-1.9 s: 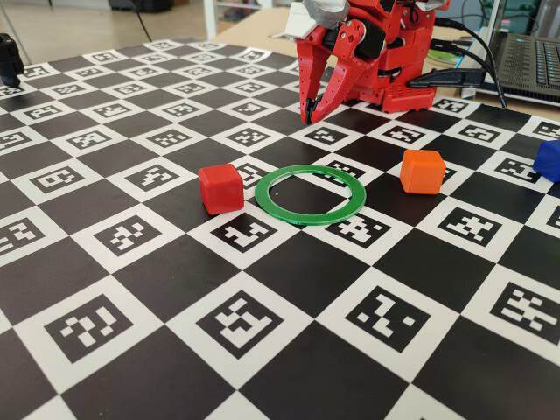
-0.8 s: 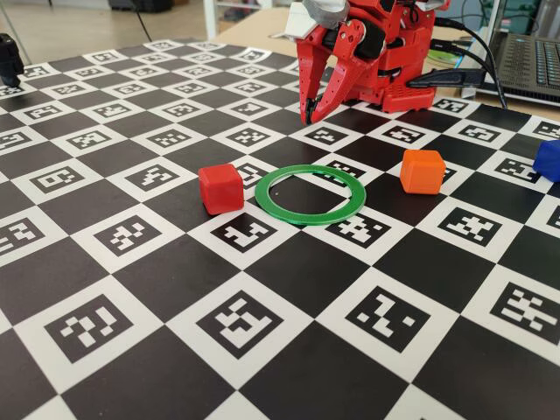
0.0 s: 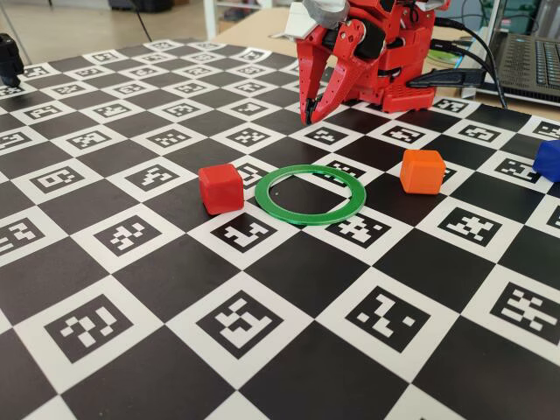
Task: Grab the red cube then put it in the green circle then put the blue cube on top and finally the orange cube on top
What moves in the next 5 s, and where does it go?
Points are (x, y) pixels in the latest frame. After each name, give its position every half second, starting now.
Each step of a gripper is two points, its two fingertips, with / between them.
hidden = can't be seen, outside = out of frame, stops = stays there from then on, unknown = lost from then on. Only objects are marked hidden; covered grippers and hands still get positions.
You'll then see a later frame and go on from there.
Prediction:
red robot gripper: (312, 122)/(304, 123) (312, 122)/(304, 123) (317, 123)/(309, 124) outside outside outside outside (161, 205)/(251, 175) (156, 207)/(252, 182) (158, 205)/(258, 187) (160, 199)/(251, 186)

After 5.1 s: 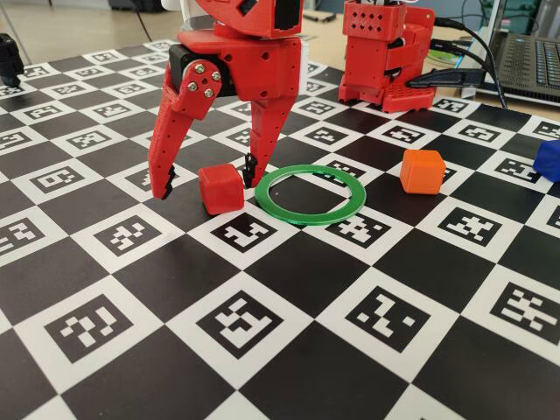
red cube: (221, 189) (224, 187) (238, 162) (265, 81) (313, 112) (317, 156) (315, 175) (310, 177) stops
red robot gripper: (161, 198)/(249, 186) (194, 198)/(249, 186) (214, 173)/(259, 160) (241, 91)/(285, 78) (290, 125)/(330, 107) (299, 169)/(332, 150) (299, 188)/(329, 168) (294, 191)/(324, 171) (286, 188)/(322, 167) (279, 154)/(333, 130) (309, 81)/(365, 70)

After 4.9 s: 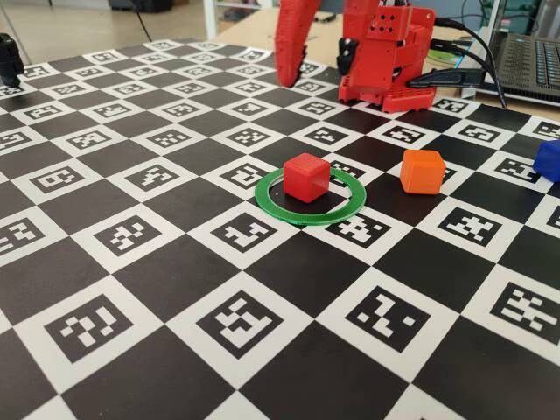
red robot gripper: (287, 86)/(344, 74) (398, 60)/(449, 51) outside outside outside (558, 173)/(558, 139) (558, 179)/(555, 142) (558, 182)/(551, 143) (558, 179)/(549, 147) (558, 171)/(546, 148) (558, 161)/(543, 145)

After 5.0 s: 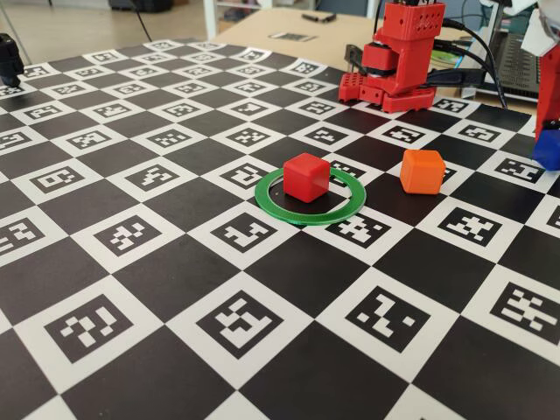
blue cube: (554, 150) (558, 95) (352, 81) (336, 97) (319, 112) (309, 126) (309, 138) (309, 143) stops
red robot gripper: (558, 161)/(543, 145) (558, 103)/(558, 89) (333, 101)/(360, 76) (316, 115)/(345, 92) (300, 130)/(331, 107) (290, 145)/(321, 122) (292, 157)/(320, 134) (292, 162)/(321, 139) (305, 145)/(337, 125) (335, 101)/(378, 88) (366, 56)/(419, 50)

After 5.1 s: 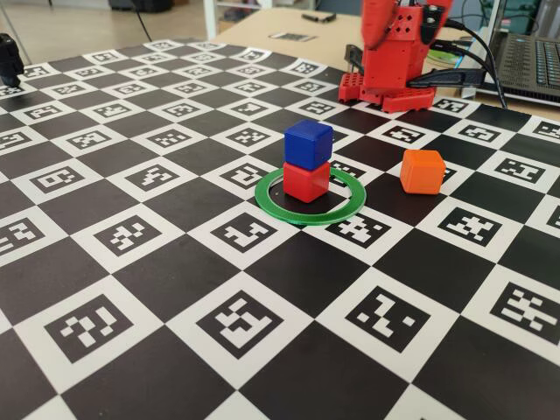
orange cube: (423, 171) (423, 171) (423, 171) (423, 171) (423, 171) (423, 171) (423, 171) (386, 125) (349, 78) (333, 79) (322, 92)
red robot gripper: (372, 47)/(427, 43) (421, 121)/(458, 100) (396, 179)/(431, 152) (397, 194)/(424, 162) (410, 200)/(420, 163) (424, 204)/(421, 165) (420, 192)/(421, 169) (373, 143)/(389, 121) (326, 94)/(357, 73) (309, 95)/(343, 73) (299, 109)/(333, 86)

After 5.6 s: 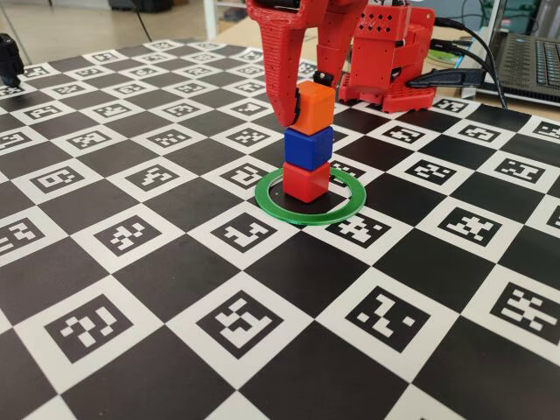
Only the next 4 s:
red robot gripper: (287, 125)/(321, 102) (253, 84)/(293, 77) (220, 43)/(266, 53) (206, 27)/(248, 46) (267, 99)/(269, 96) (298, 118)/(291, 119) (311, 122)/(304, 123) stops

